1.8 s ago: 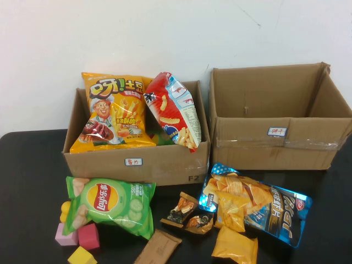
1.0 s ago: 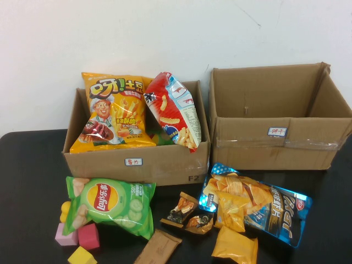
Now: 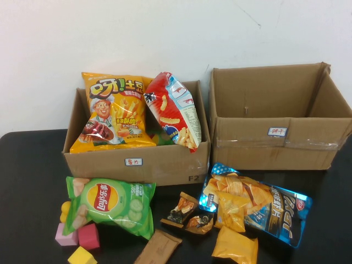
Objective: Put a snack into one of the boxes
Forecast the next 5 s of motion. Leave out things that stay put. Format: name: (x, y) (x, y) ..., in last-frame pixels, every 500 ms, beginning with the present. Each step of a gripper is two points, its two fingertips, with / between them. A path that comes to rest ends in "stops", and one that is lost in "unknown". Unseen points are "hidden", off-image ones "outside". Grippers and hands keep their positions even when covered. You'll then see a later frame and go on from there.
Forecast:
green Lay's chip bag: (110, 207) (110, 207) (110, 207) (110, 207) (110, 207) (110, 207) (113, 208) (119, 205) (136, 198) (158, 206) (153, 215)
small black and orange snack packet: (180, 210) (180, 210) (180, 210) (180, 210) (180, 210) (180, 210) (180, 210) (180, 210) (180, 209) (180, 207) (177, 201)
small black and orange snack packet: (199, 223) (199, 223) (199, 223) (199, 223) (199, 223) (199, 223) (199, 223) (199, 223) (199, 224) (203, 230) (202, 237)
robot's left gripper: outside outside outside (17, 247)/(17, 247) (45, 204)/(54, 202) (63, 202)/(97, 196) (81, 213)/(108, 207) (98, 213)/(99, 212) (115, 177)/(115, 177) (144, 71)/(144, 71) (126, 158)/(126, 158)

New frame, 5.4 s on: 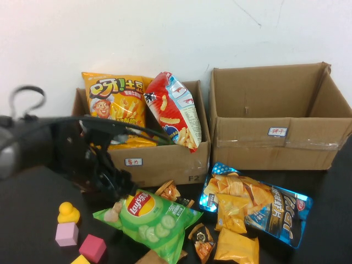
green Lay's chip bag: (150, 223) (152, 220) (161, 218) (167, 206) (172, 193) (150, 157) (120, 116) stops
robot's left gripper: (109, 189)/(129, 195) (122, 213)/(143, 218) (139, 215)/(140, 215) (153, 191)/(153, 191) (161, 179)/(161, 179) (172, 109)/(172, 109) (115, 29)/(115, 29) (107, 23)/(107, 23) (26, 1)/(26, 1) (41, 186)/(41, 186) (56, 214)/(56, 214)
robot's right gripper: outside outside outside outside outside outside outside outside outside (351, 228)/outside (274, 262)/(280, 231)

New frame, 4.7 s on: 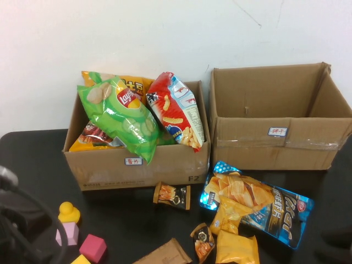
plain yellow snack packet: (238, 250) (238, 250) (237, 250) (236, 246) (233, 235) (265, 106) hidden hidden hidden hidden hidden
robot's left gripper: (50, 216)/(50, 216) (55, 211)/(55, 211) (58, 210)/(58, 210) (58, 209)/(58, 209) (60, 208)/(60, 208) (60, 207)/(60, 207) (61, 207)/(61, 207) (61, 206)/(61, 206) (62, 205)/(62, 205) (67, 208)/(67, 208) (68, 208)/(68, 208)
robot's right gripper: (318, 252)/(324, 239) (246, 252)/(253, 224) outside/(236, 242) (230, 262)/(237, 244) (225, 244)/(232, 230) (253, 117)/(266, 105) (257, 64)/(273, 57) (282, 52)/(294, 46) outside (233, 132)/(235, 128) outside

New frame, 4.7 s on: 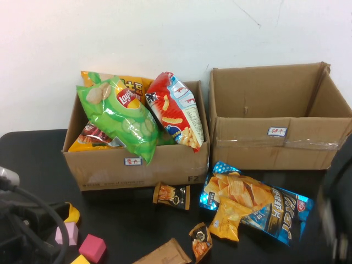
robot's left gripper: (67, 208)/(67, 208) (71, 205)/(71, 205) (7, 194)/(7, 194) outside (11, 213)/(11, 213) (4, 208)/(4, 208) (18, 218)/(18, 218) outside outside stops

